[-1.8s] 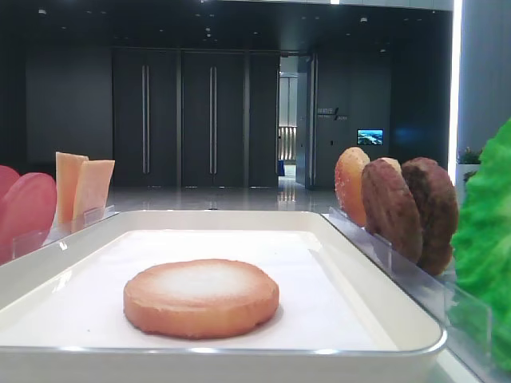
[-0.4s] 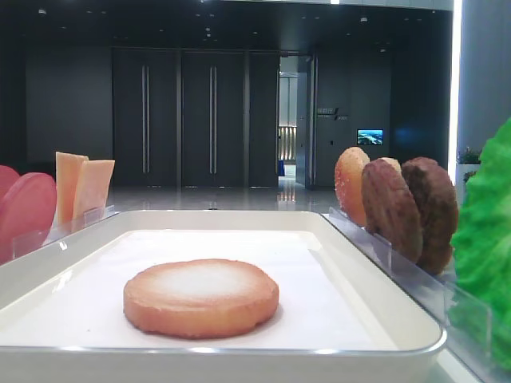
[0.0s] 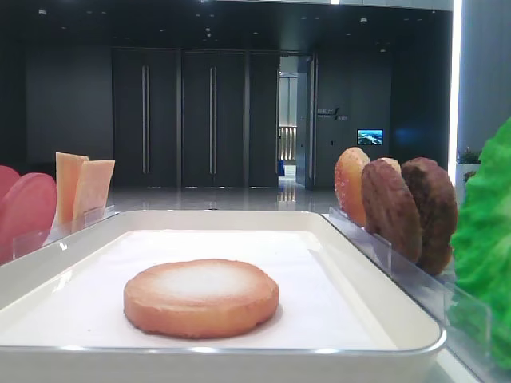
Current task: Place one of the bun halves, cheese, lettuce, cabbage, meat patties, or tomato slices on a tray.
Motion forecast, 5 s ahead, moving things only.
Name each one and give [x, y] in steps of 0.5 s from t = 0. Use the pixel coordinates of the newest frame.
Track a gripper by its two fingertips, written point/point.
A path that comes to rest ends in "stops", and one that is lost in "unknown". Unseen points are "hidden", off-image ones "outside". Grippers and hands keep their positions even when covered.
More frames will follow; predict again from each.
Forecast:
green lettuce leaf: [501, 225] [501, 225] [501, 225] [501, 225] [501, 225] [501, 225] [501, 225] [501, 225] [505, 219] [476, 152] [307, 52]
robot's right gripper: outside outside outside outside [496, 108]/outside [507, 110]/outside outside outside outside outside outside

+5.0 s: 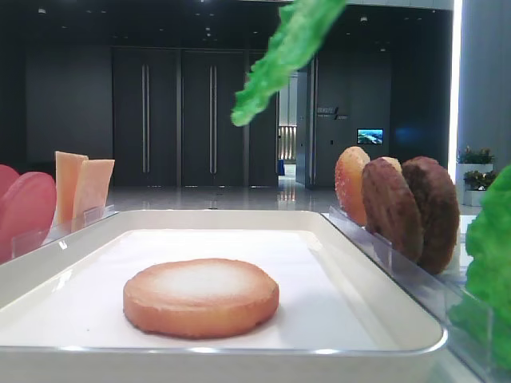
green lettuce leaf: [293, 44] [142, 80] [106, 126] [133, 173] [137, 200] [144, 215] [157, 230] [169, 239] [175, 240] [182, 252] [192, 273]
robot's right gripper: outside outside [114, 64]/[117, 66] [140, 122]/[143, 124] [154, 138]/[157, 140] [157, 143]/[160, 145] [177, 171]/[180, 173] [194, 182]/[196, 183] [200, 185]/[203, 187] [196, 184]/[227, 198] [209, 191]/[269, 213]

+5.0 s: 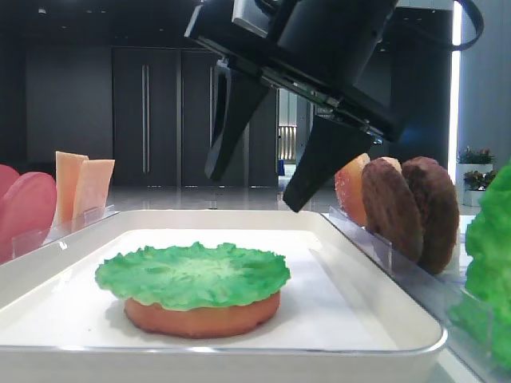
robot's right gripper: [212, 192]/[273, 214] [239, 169]/[300, 188] [300, 106]/[357, 115] [447, 83]/[506, 83] outside outside outside outside outside outside outside

